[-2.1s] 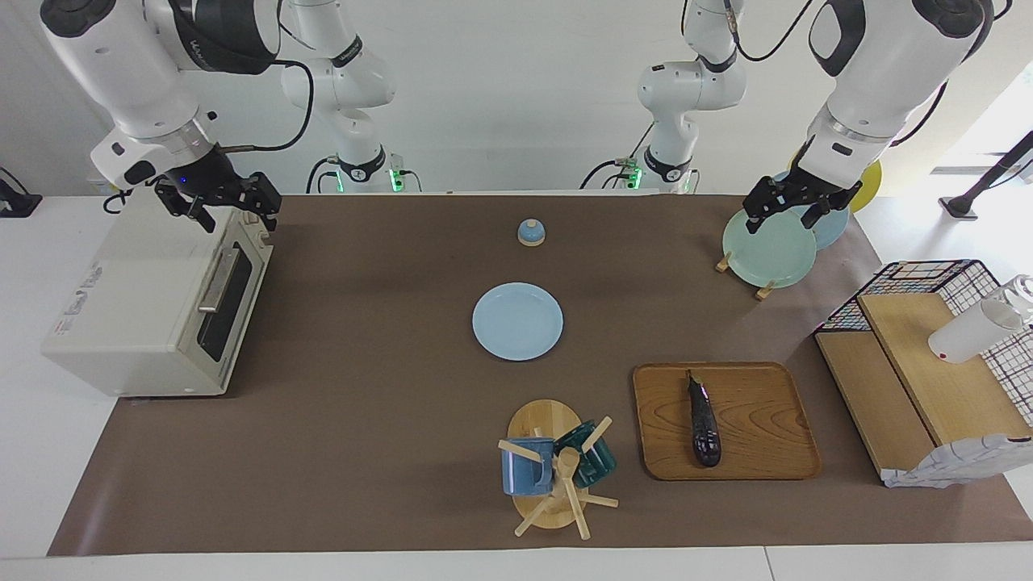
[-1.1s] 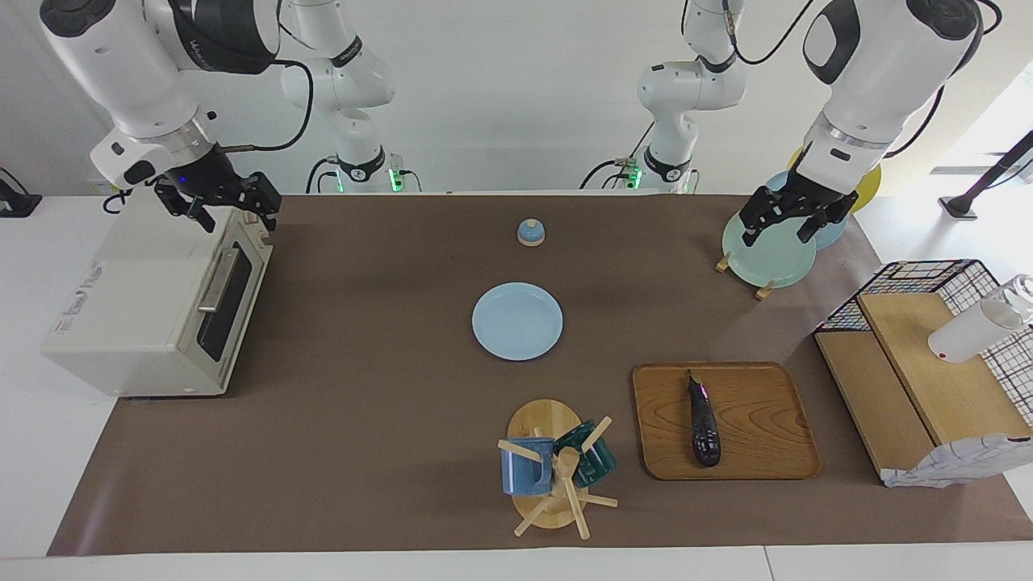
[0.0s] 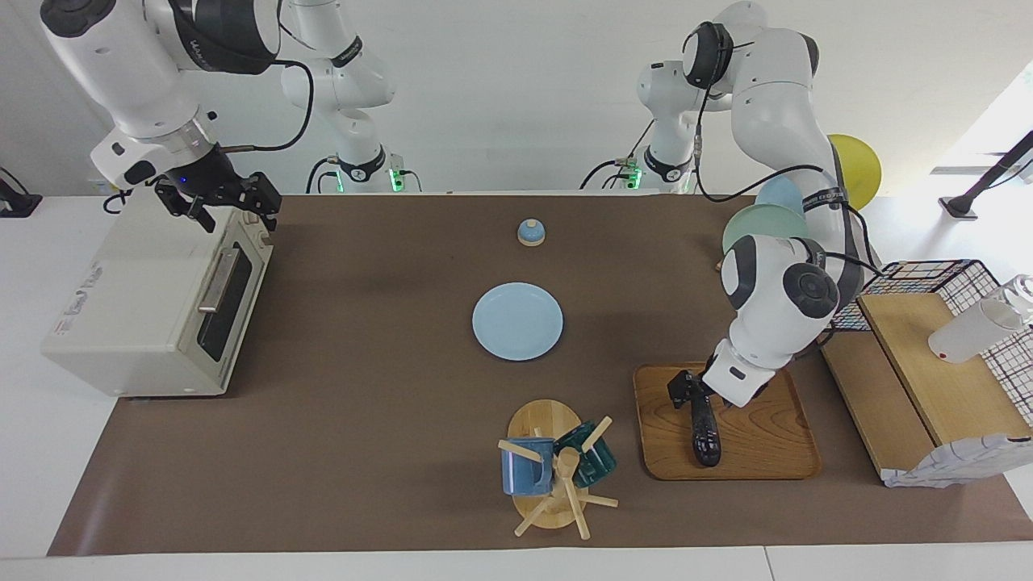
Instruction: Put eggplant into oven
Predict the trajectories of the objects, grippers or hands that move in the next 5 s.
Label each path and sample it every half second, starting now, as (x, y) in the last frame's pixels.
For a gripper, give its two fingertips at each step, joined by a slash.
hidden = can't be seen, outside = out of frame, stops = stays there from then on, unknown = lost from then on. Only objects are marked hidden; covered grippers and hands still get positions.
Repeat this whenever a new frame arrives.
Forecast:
dark purple eggplant: (704, 423) (704, 423) (704, 418) (704, 411) (692, 353) (579, 304) (524, 311) (515, 317) (508, 318) stops
oven door with glass window: (229, 303) (229, 303) (229, 303) (229, 303) (229, 303) (229, 303) (229, 303) (230, 304) (232, 304) (236, 306) (250, 310)
robot's left gripper: (683, 409)/(729, 407) (679, 412)/(725, 412) (679, 412)/(719, 413) (689, 409)/(705, 409) (675, 330)/(692, 329) (566, 296)/(582, 295) (512, 307)/(528, 307) (504, 314)/(519, 314) (499, 314)/(529, 313) (560, 304)/(603, 303) (697, 298)/(744, 296)
robot's right gripper: (213, 228)/(270, 227) (213, 228)/(270, 227) (213, 228)/(270, 227) (216, 232)/(272, 230) (250, 245)/(263, 244) (239, 259)/(239, 259) (226, 271)/(226, 271) (221, 274)/(222, 274) (222, 276)/(222, 277) (237, 280)/(238, 280) (280, 294)/(280, 294)

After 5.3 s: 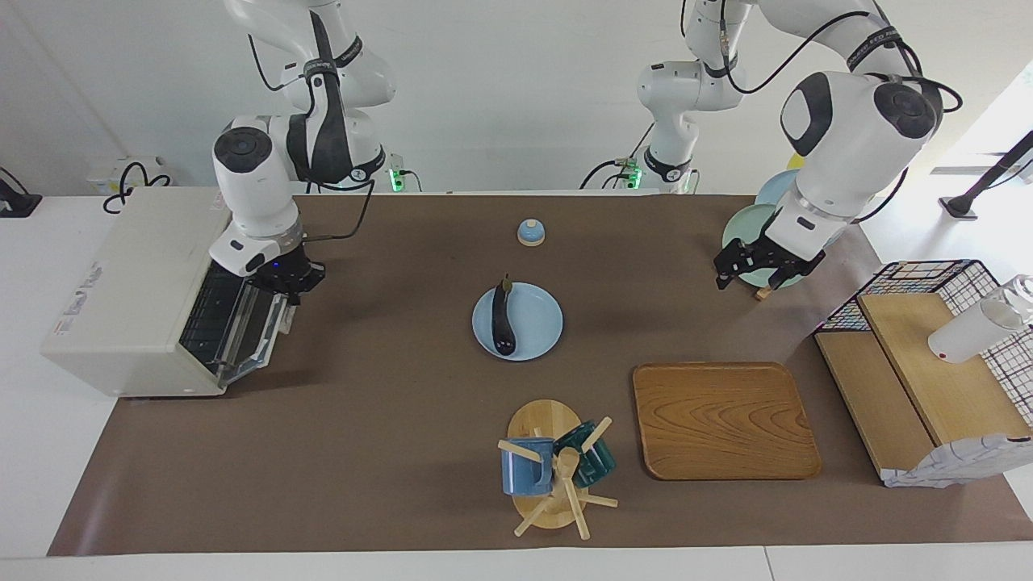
dark purple eggplant: (502, 320) (502, 320) (502, 320) (502, 320) (502, 320) (502, 320) (502, 320) (502, 320) (487, 315) (449, 314) (364, 302)
light blue plate: (518, 321) (518, 321) (518, 321) (518, 321) (518, 321) (518, 321) (518, 321) (518, 321) (505, 318) (467, 316) (383, 303)
oven door with glass window: (258, 313) (274, 322) stops
robot's left gripper: (733, 275)/(782, 273) (728, 243)/(778, 242) (725, 236)/(776, 236) (730, 234)/(783, 234) stops
robot's right gripper: (307, 310)/(307, 310) (327, 329)/(327, 329) (349, 337)/(350, 337) (403, 321)/(432, 317) (516, 296)/(562, 296) (551, 309)/(591, 308) (549, 316)/(575, 315) (547, 315)/(565, 314) (546, 312)/(549, 312) (518, 308)/(519, 308) (425, 305)/(426, 305)

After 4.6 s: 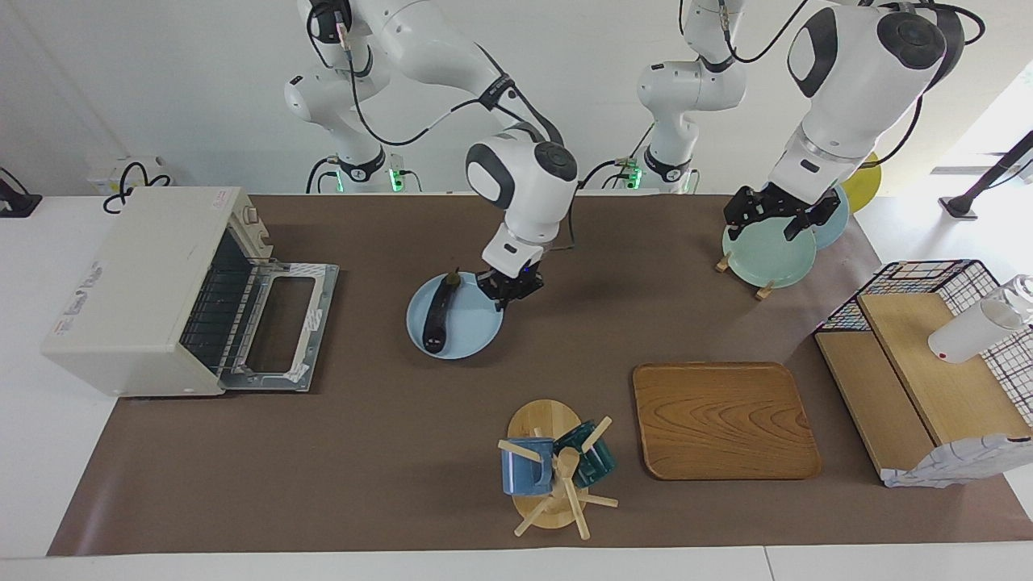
dark purple eggplant: (437, 315) (338, 298) (272, 294) (225, 303) (209, 306) (199, 305) (228, 302) stops
light blue plate: (455, 316) (357, 298) (295, 294) (248, 301) (230, 303) (221, 301) (230, 302) stops
robot's right gripper: (498, 310)/(499, 310) (404, 297)/(405, 297) (338, 291)/(339, 291) (294, 293)/(296, 293) (279, 296)/(280, 295) (261, 296)/(268, 296) (263, 297)/(285, 295) (329, 312)/(330, 312) (341, 334)/(341, 334) (342, 334)/(342, 334) (333, 332)/(333, 332)

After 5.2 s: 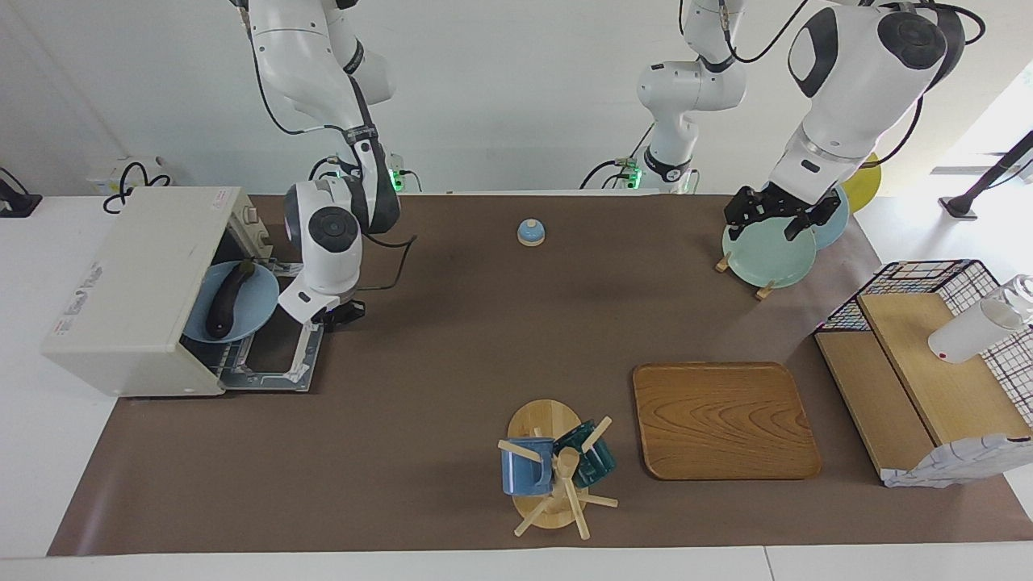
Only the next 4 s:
light blue plate: (231, 302) (215, 298) (192, 297) stops
oven door with glass window: (281, 326) (267, 317) (231, 304) stops
robot's right gripper: (328, 328)/(329, 328) (308, 311)/(308, 311) (231, 280)/(232, 280) (230, 261)/(236, 261) (222, 238)/(262, 235) (215, 230)/(273, 225) (217, 229)/(275, 225) (220, 230)/(278, 225) (213, 223)/(271, 219)

